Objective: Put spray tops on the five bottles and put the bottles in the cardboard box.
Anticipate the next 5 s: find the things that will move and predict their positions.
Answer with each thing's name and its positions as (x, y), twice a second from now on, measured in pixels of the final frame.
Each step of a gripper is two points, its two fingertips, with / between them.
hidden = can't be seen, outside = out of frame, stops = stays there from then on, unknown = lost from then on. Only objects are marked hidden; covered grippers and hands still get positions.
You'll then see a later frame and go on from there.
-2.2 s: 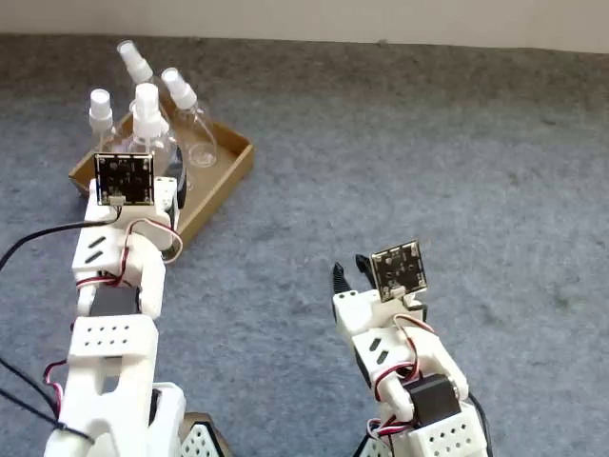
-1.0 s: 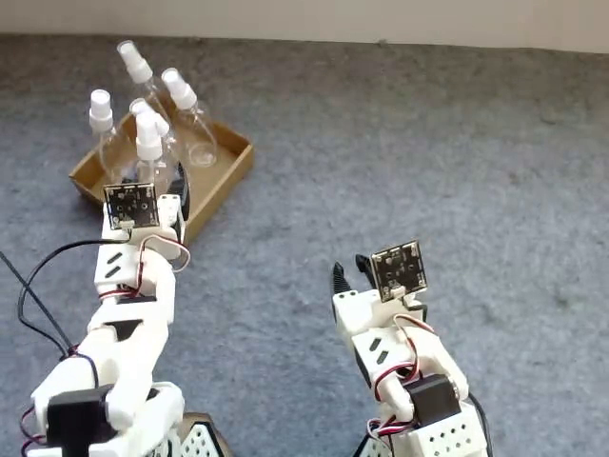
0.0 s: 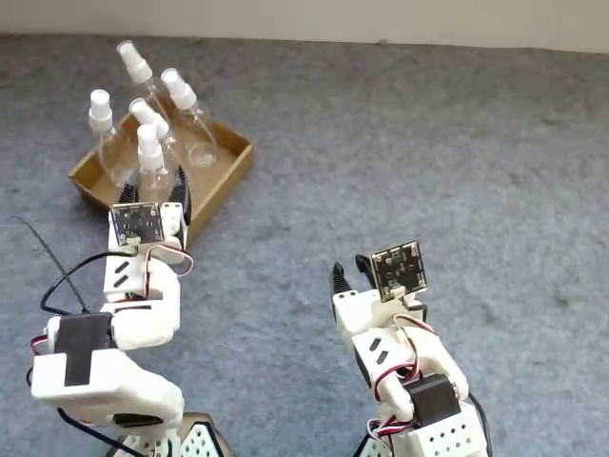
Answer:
clear plastic bottle: (157, 189) (155, 188) (152, 182) (150, 178) (151, 183) (155, 189) (158, 192) (158, 187) (157, 182) (161, 180) (179, 193)
white spray top with tube: (149, 150) (147, 149) (145, 143) (142, 139) (143, 144) (146, 151) (149, 154) (149, 146) (148, 138) (152, 133) (174, 144)
left gripper: (131, 181)/(180, 166) (130, 179)/(178, 164) (128, 174)/(177, 159) (125, 171)/(175, 155) (127, 175)/(175, 159) (131, 182)/(178, 167) (133, 184)/(181, 169) (132, 179)/(182, 164) (131, 174)/(182, 159) (134, 171)/(187, 158) (152, 180)/(209, 170)
right gripper: (337, 263)/(358, 255) (337, 263)/(358, 255) (337, 263)/(358, 255) (337, 263)/(358, 255) (337, 263)/(358, 255) (337, 263)/(358, 255) (336, 262)/(357, 255) (334, 259)/(355, 252) (331, 257)/(352, 249) (328, 255)/(349, 247) (321, 258)/(341, 249)

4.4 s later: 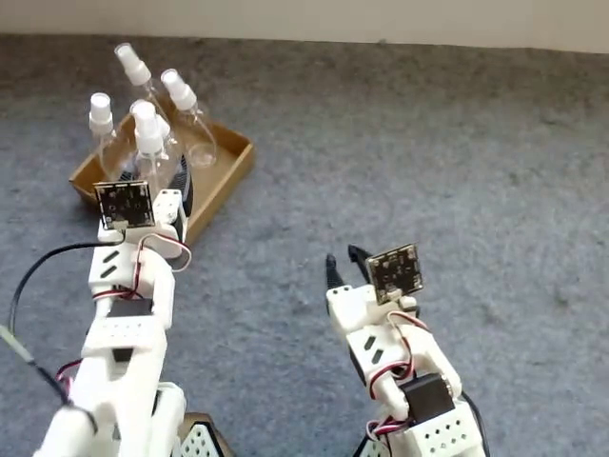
clear plastic bottle: (157, 178) (176, 190) (194, 202) (202, 199) (221, 182) (272, 183) (308, 192) (315, 204) (308, 206) (300, 208) (312, 189)
white spray top with tube: (147, 131) (169, 142) (191, 152) (197, 151) (210, 131) (261, 118) (297, 126) (306, 142) (298, 144) (290, 146) (311, 121)
left gripper: (130, 169)/(183, 155) (149, 178)/(205, 167) (167, 186)/(227, 179) (172, 183)/(239, 174) (189, 164)/(257, 154) (244, 158)/(305, 155) (280, 163)/(342, 162) (286, 173)/(351, 178) (278, 176)/(344, 181) (269, 179)/(336, 183) (287, 158)/(349, 163)
right gripper: (329, 254)/(350, 247) (322, 257)/(342, 249) (315, 260)/(335, 251) (311, 262)/(330, 252) (311, 262)/(330, 252) (306, 258)/(326, 247) (297, 250)/(318, 237) stops

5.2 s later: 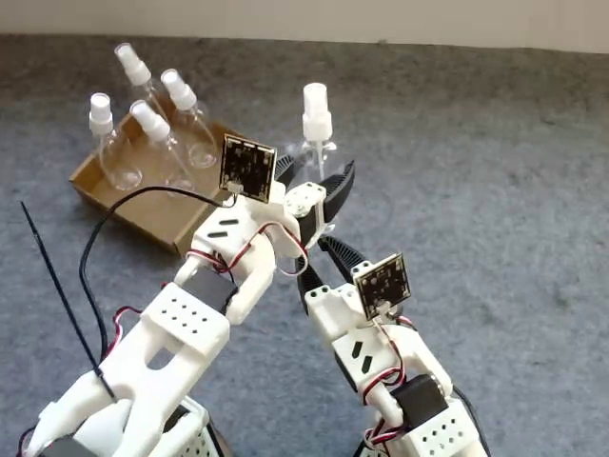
clear plastic bottle: (315, 186) (305, 203) (306, 191) (314, 185) (321, 195) (308, 217) (306, 227) (299, 215) (230, 183) (166, 179) (155, 169)
white spray top with tube: (317, 116) (300, 140) (304, 126) (318, 119) (327, 134) (307, 165) (290, 184) (273, 184) (207, 143) (145, 129) (136, 122)
left gripper: (291, 154)/(353, 160) (277, 171)/(341, 180) (281, 161)/(342, 167) (292, 157)/(350, 163) (299, 170)/(357, 177) (286, 189)/(348, 198) (274, 192)/(340, 205) (261, 190)/(327, 200) (200, 169)/(261, 165) (136, 166)/(189, 157) (128, 160)/(177, 149)
right gripper: (299, 248)/(320, 236) (296, 251)/(317, 239) (298, 248)/(317, 235) (299, 246)/(318, 233) (295, 251)/(315, 237) (286, 263)/(306, 248) (285, 263)/(304, 248) (286, 260)/(306, 245) (304, 240)/(322, 230) stops

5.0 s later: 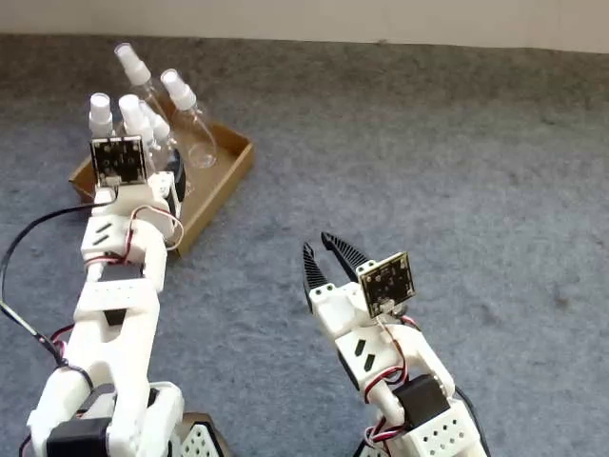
clear plastic bottle: (155, 169) (156, 178) (157, 181) (150, 153) (150, 140) (153, 149) (159, 184) (161, 202) (159, 207) (154, 199) (144, 174)
white spray top with tube: (136, 122) (139, 131) (136, 133) (123, 89) (126, 70) (136, 83) (150, 137) (147, 161) (143, 168) (137, 162) (128, 135)
left gripper: (128, 160)/(177, 149) (131, 168)/(179, 157) (130, 171)/(179, 159) (123, 138)/(177, 126) (125, 122)/(180, 111) (128, 130)/(183, 120) (130, 168)/(186, 158) (130, 190)/(185, 176) (129, 196)/(184, 179) (124, 187)/(180, 169) (113, 159)/(173, 140)

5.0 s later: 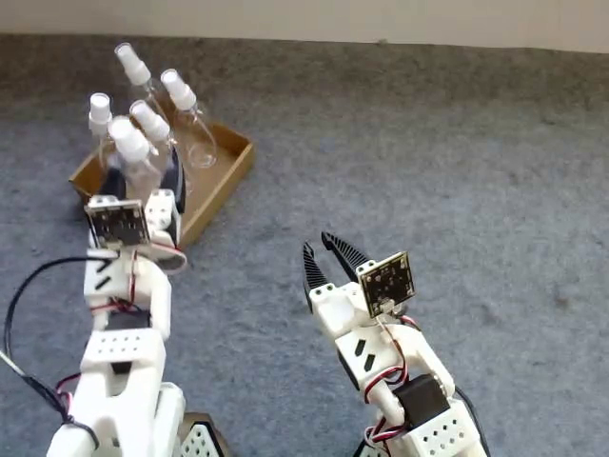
clear plastic bottle: (146, 180) (125, 89) (130, 84) (145, 148) (147, 171) (153, 187) (159, 204) (160, 205) (159, 187) (177, 187) (238, 172)
white spray top with tube: (129, 142) (109, 41) (112, 34) (132, 103) (136, 130) (143, 146) (151, 163) (151, 164) (147, 134) (166, 129) (237, 107)
left gripper: (115, 166)/(174, 147) (89, 69)/(156, 51) (91, 65)/(158, 45) (111, 132)/(172, 113) (116, 157)/(175, 139) (124, 175)/(181, 159) (132, 193)/(187, 180) (132, 194)/(187, 181) (131, 177)/(185, 167) (147, 170)/(202, 163) (213, 146)/(273, 147)

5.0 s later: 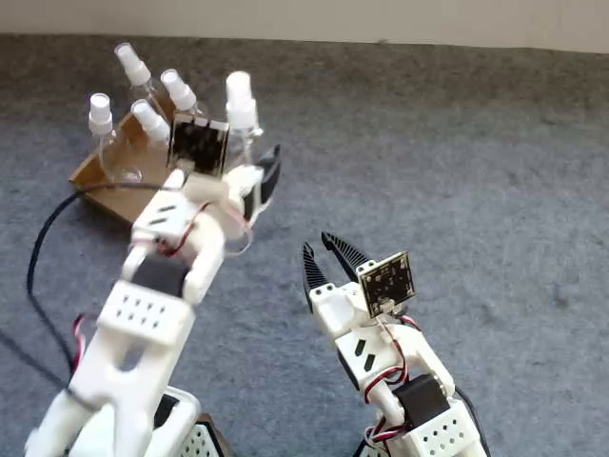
clear plastic bottle: (243, 171) (327, 186) (347, 200) (334, 213) (310, 215) (280, 201) (228, 196) (177, 208) (145, 233) (127, 248) hidden
white spray top with tube: (242, 106) (331, 119) (358, 136) (329, 161) (367, 98) (370, 97) (364, 106) stops
left gripper: (218, 145)/(278, 146) (304, 161)/(361, 169) (328, 178)/(384, 190) (313, 189)/(369, 200) (303, 200)/(339, 206) (276, 189)/(302, 191) (222, 185)/(251, 183) (169, 198)/(202, 193) (140, 223)/(168, 216) (130, 250)/(152, 244) (147, 283)/(164, 280)
right gripper: (305, 243)/(323, 233) (305, 244)/(323, 233) (302, 247)/(322, 236) (300, 249)/(320, 238) (304, 245)/(322, 234) (305, 243)/(323, 233) (305, 243)/(323, 233) (328, 243)/(347, 235) (386, 244)/(408, 239) (420, 258)/(442, 255) (419, 291)/(435, 290)

